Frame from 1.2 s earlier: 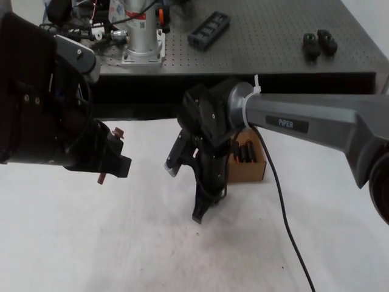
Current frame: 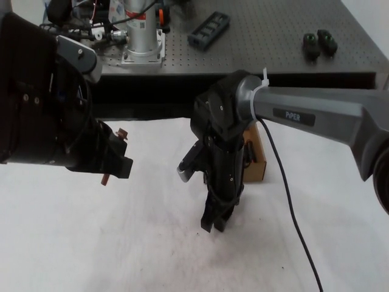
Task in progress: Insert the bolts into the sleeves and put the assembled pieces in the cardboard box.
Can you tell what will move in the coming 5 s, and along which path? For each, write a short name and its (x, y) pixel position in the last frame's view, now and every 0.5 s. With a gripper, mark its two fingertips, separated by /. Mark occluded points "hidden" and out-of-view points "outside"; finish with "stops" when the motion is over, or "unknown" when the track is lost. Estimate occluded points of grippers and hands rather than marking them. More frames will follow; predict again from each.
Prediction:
copper-colored bolt: (114, 157) (114, 157) (114, 157) (139, 158) (167, 118) (193, 105) (193, 108) (193, 109) (226, 79) (251, 57) (247, 82)
black cylindrical sleeve: (218, 223) (217, 221) (216, 219) (225, 187) (226, 193) (193, 193) (194, 160) (194, 150) (222, 114) (251, 61) (247, 79)
left gripper: (128, 170)/(122, 148) (128, 170)/(122, 148) (128, 170)/(123, 148) (149, 158)/(145, 146) (172, 109)/(169, 103) (198, 95)/(194, 88) (198, 98)/(195, 91) (199, 98)/(195, 91) (206, 107)/(200, 97) (206, 109)/(201, 99) (201, 117)/(196, 108)
right gripper: (206, 229)/(221, 228) (205, 228)/(219, 226) (204, 226)/(218, 225) (218, 193)/(227, 191) (223, 202)/(226, 196) (185, 206)/(188, 197) (185, 172)/(189, 164) (185, 161)/(189, 154) (213, 123)/(216, 116) (241, 68)/(249, 60) (237, 83)/(246, 76)

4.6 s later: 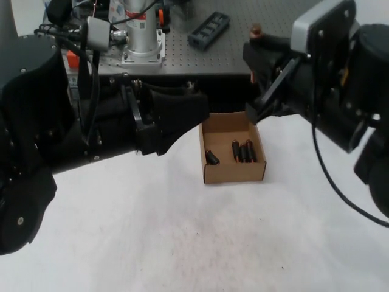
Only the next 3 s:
copper-colored bolt: (255, 54) (244, 89) (234, 125) (225, 154) stops
black cylindrical sleeve: (256, 49) (245, 87) (233, 124) (224, 154) stops
left gripper: (206, 109)/(201, 99) (200, 119)/(195, 111) (193, 129)/(189, 122) (186, 141)/(182, 134) (172, 160)/(169, 145) (158, 179)/(156, 157) (146, 194)/(146, 166)
right gripper: (247, 56)/(255, 48) (235, 89)/(244, 82) (223, 123)/(233, 117) (216, 152)/(226, 147) (230, 166)/(238, 159) (245, 180)/(250, 171) (256, 191)/(260, 180)

